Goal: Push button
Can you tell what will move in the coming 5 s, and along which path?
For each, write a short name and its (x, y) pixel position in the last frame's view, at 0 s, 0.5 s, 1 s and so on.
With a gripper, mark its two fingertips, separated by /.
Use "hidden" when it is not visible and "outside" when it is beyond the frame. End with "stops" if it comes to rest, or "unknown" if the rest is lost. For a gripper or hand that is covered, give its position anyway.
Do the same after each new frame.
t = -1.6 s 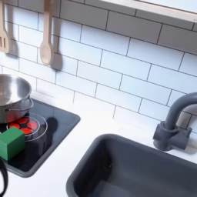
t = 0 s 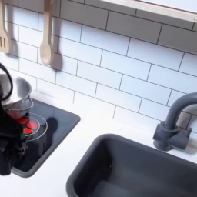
black robot gripper: (3, 174)/(8, 173) (9, 140)/(14, 139) (12, 110)/(16, 109) (8, 85)/(12, 84) (4, 60)/(8, 60) (2, 40)/(5, 39) (0, 23)/(3, 22) outside outside outside outside

